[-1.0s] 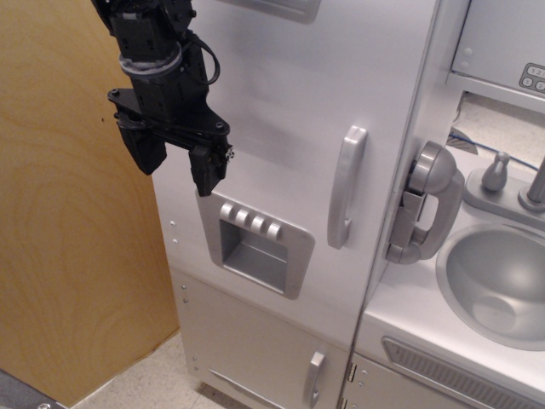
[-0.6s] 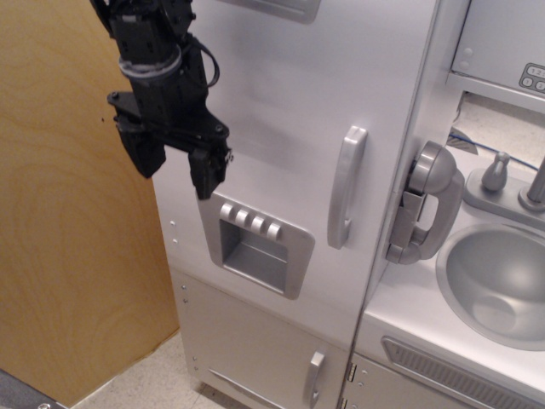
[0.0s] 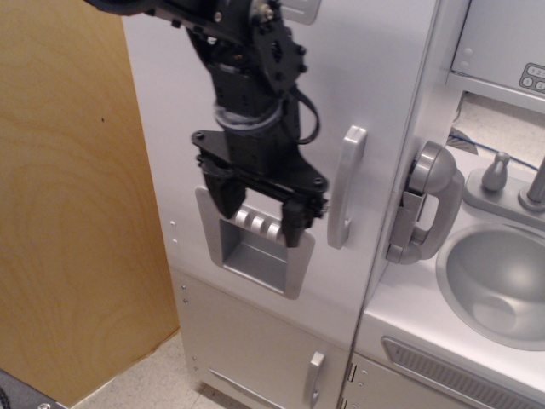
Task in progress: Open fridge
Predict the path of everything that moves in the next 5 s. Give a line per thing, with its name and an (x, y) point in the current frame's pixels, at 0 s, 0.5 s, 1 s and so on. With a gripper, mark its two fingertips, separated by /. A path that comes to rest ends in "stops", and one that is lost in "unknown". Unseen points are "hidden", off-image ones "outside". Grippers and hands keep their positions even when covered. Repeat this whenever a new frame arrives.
white toy fridge door with dispenser: (272, 153) (272, 153) (272, 153) (272, 154) (272, 154) (261, 161) (253, 165) (253, 165) (253, 165) (254, 165) (191, 175)
black robot gripper: (228, 217)/(292, 246) (279, 226)/(347, 253) (309, 204)/(376, 228) (309, 206)/(357, 222) (322, 213)/(343, 221) (292, 244)/(332, 266) (267, 272)/(338, 319) (377, 309)/(449, 363) (434, 305)/(507, 357) (378, 265)/(448, 300) (288, 286)/(357, 325)

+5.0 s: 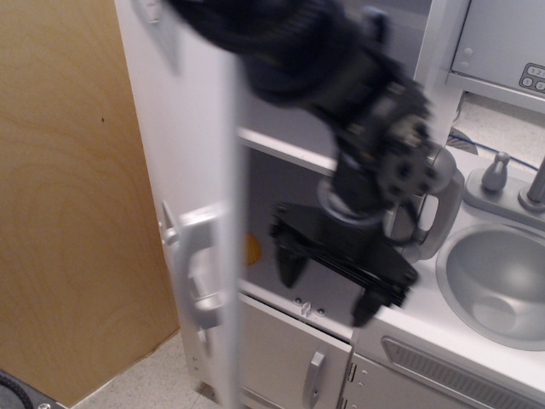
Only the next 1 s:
white toy fridge door with dispenser: (191, 175) (88, 191) (66, 198)
black robot gripper: (288, 286)/(357, 325) (173, 276)/(245, 305) (75, 255)/(152, 260)

